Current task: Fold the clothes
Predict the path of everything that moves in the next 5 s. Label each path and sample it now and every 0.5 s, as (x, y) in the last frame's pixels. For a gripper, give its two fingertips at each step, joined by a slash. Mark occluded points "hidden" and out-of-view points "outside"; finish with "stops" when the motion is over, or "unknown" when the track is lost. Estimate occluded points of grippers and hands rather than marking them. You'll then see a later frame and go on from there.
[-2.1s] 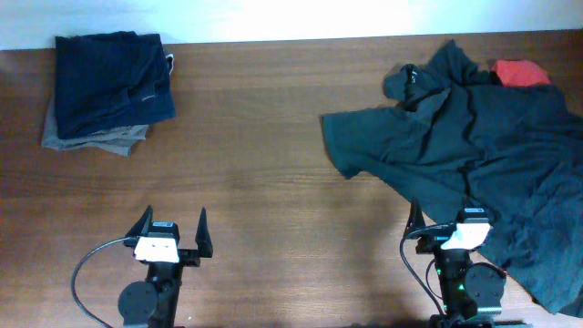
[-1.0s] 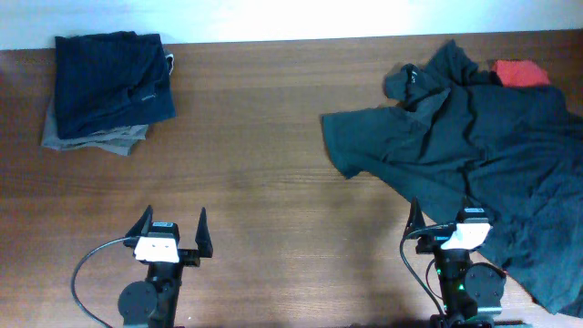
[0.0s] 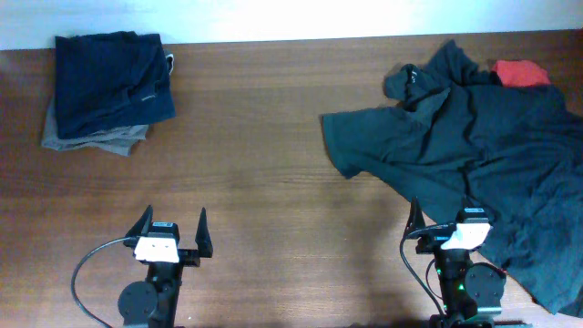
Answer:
dark teal t-shirt: (487, 162) (487, 162) (487, 162) (487, 162) (487, 162) (487, 162) (487, 162) (484, 165) (477, 167) (468, 166) (468, 166)
robot's right gripper: (415, 198)/(463, 198) (416, 198)/(463, 198) (425, 188)/(476, 182) (406, 164)/(455, 155) (376, 123)/(412, 118) (358, 154)/(385, 153) (341, 168)/(368, 166) (348, 175)/(349, 175) (311, 173)/(322, 170) (338, 147)/(377, 144) (404, 139)/(443, 156)

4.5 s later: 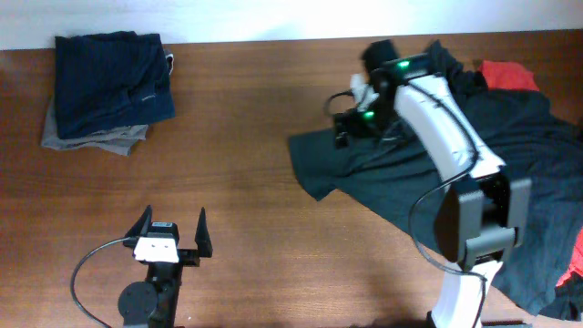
robot's left gripper: (149, 209)/(198, 209) (147, 207)/(197, 207) (132, 194)/(189, 196) (156, 94)/(208, 111) (252, 110)/(289, 125) (268, 154)/(306, 154) (267, 168)/(305, 162) (288, 167)/(329, 170) (288, 179)/(328, 174) (301, 174)/(321, 171) (310, 172)/(310, 172)
robot's right gripper: (338, 147)/(377, 144) (404, 139)/(443, 156) (437, 138)/(473, 162) (446, 138)/(484, 162) (505, 140)/(549, 175) (553, 171)/outside (560, 169)/outside (565, 162)/outside (567, 160)/outside (564, 167)/outside (564, 213)/outside

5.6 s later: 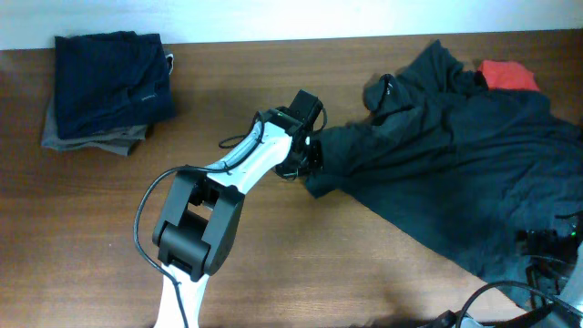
robot's left gripper: (308, 171)/(308, 171) (308, 171)/(308, 171) (307, 170)/(307, 170) (306, 171)/(306, 171) (313, 153)/(313, 153) (310, 145)/(310, 145) (307, 144)/(307, 144) (306, 144)/(306, 144) (306, 145)/(306, 145) (306, 145)/(306, 145) (307, 140)/(307, 140)
robot's right gripper: (518, 256)/(530, 305) (500, 263)/(505, 309) (500, 265)/(502, 302) (500, 274)/(501, 282) (513, 280)/(513, 280) (525, 279)/(525, 283) (531, 269)/(538, 306) (551, 273)/(557, 312) (543, 263)/(558, 308) (534, 270)/(542, 292) (540, 273)/(544, 286)

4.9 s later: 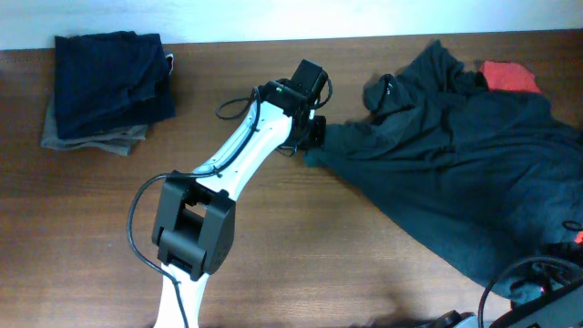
dark teal t-shirt: (473, 165) (473, 165) (473, 165) (474, 152) (475, 130) (470, 107) (432, 87) (367, 97) (332, 102) (320, 85) (305, 53)
robot's left gripper: (306, 143)/(306, 143) (307, 140)/(307, 140) (307, 140)/(307, 140) (310, 131)/(310, 131) (319, 92)/(319, 92) (307, 22)/(307, 22) outside outside (192, 15)/(192, 15) outside outside
robot's right gripper: (542, 274)/(547, 287) (525, 269)/(535, 302) (514, 279)/(520, 300) (516, 279)/(516, 279) (570, 226)/(570, 226) outside (531, 37)/(532, 37) (448, 22)/(449, 22) (456, 27)/(457, 27) outside outside

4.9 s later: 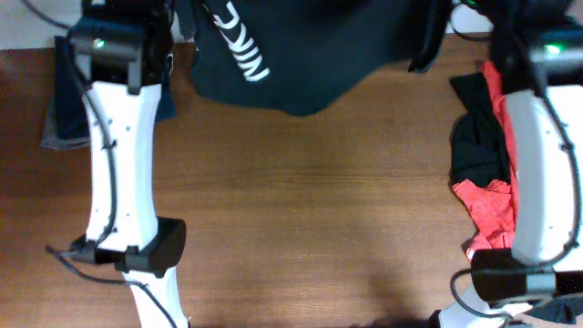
dark teal t-shirt: (305, 44) (305, 89) (312, 116) (314, 127) (314, 127) (314, 127) (314, 127) (314, 127) (316, 128) (320, 131) (328, 136)
robot's left gripper: outside (180, 72)/(180, 72) (191, 104)/(242, 99) (196, 147)/(243, 143) (220, 190)/(260, 183) (225, 200)/(263, 193) (228, 197)/(262, 191) (229, 195)/(258, 190) (235, 202)/(250, 199) (228, 209)/(228, 209) (209, 195)/(209, 195)
robot's right gripper: outside (427, 75)/(436, 77) (418, 93)/(463, 104) (409, 119)/(452, 128) (390, 163)/(425, 172) (391, 180)/(424, 190) (386, 193)/(415, 204) (387, 194)/(409, 203) (396, 197)/(399, 198) (416, 215)/(417, 215) (455, 207)/(455, 207)

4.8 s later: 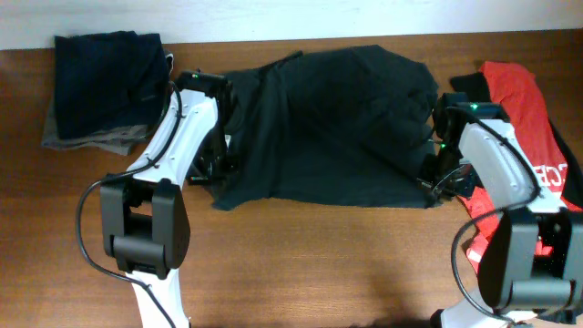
dark teal t-shirt: (323, 134) (335, 139) (344, 142) (341, 136) stops
robot's left gripper: (215, 199)/(215, 199) (205, 189)/(205, 189) (239, 196)/(239, 196) (202, 179)/(202, 179) (190, 178)/(190, 178) (198, 191)/(198, 191) (194, 149)/(194, 149) (199, 153)/(199, 153) (196, 177)/(196, 177) (203, 166)/(203, 166) (208, 159)/(221, 158)
robot's right gripper: (440, 201)/(440, 201) (466, 209)/(466, 209) (478, 205)/(479, 206) (480, 185)/(480, 185) (488, 184)/(488, 184) (489, 184)/(489, 184) (476, 156)/(476, 156) (474, 158)/(474, 158) (477, 185)/(478, 185) (475, 175)/(477, 176) (451, 157)/(475, 169)

